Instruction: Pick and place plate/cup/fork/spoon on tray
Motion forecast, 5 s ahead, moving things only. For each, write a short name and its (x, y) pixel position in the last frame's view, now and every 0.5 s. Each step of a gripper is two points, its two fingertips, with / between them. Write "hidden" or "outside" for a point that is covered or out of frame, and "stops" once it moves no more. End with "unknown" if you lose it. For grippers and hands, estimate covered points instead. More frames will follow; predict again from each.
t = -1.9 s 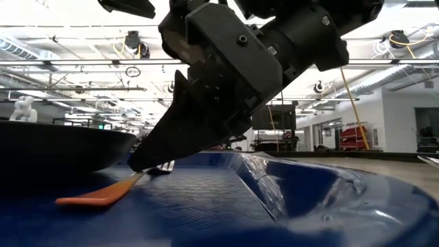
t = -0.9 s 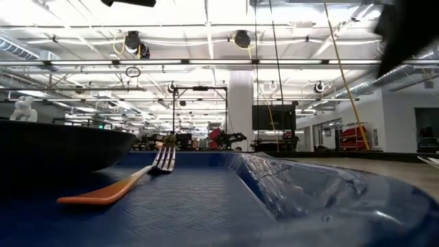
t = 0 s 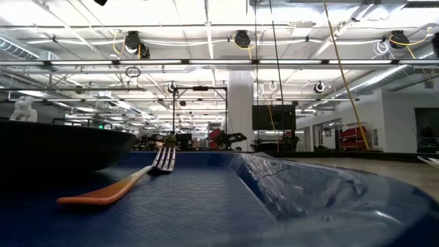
spoon with yellow handle: (432, 162) (423, 155) (376, 121) (280, 41) (205, 53) (206, 93) (224, 145) (217, 170) (208, 181) stops
robot's right gripper: outside outside (374, 126)/(375, 128) (234, 15)/(235, 20) (186, 42)/(188, 47) (199, 67)/(201, 71) (209, 110)/(213, 114) (205, 138)/(211, 144) (203, 136)/(216, 148) (198, 52)/(209, 66) outside

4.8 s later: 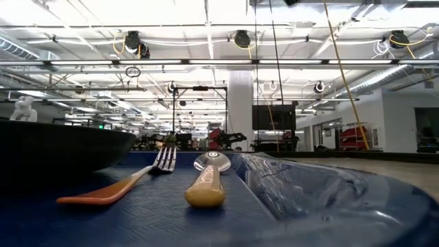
robot's left gripper: outside outside outside (150, 19)/(150, 19) (143, 50)/(143, 50) (138, 59)/(138, 59) (138, 62)/(138, 62) (138, 63)/(138, 63) (138, 62)/(138, 62) (138, 61)/(138, 61) (134, 53)/(134, 53)
robot's right gripper: outside outside (293, 4)/(293, 4) (305, 29)/(305, 29) (307, 49)/(307, 49) (316, 62)/(316, 62) (324, 69)/(324, 69) (331, 71)/(331, 71) (340, 60)/(340, 60) (350, 55)/(350, 55) (352, 59)/(352, 59)

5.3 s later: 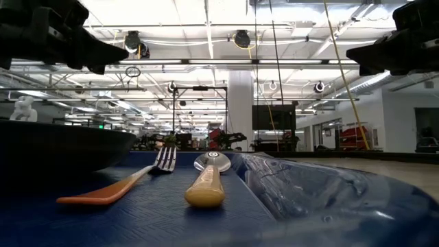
robot's left gripper: (129, 52)/(128, 51) (121, 76)/(121, 76) (114, 60)/(114, 60) (101, 55)/(101, 55) stops

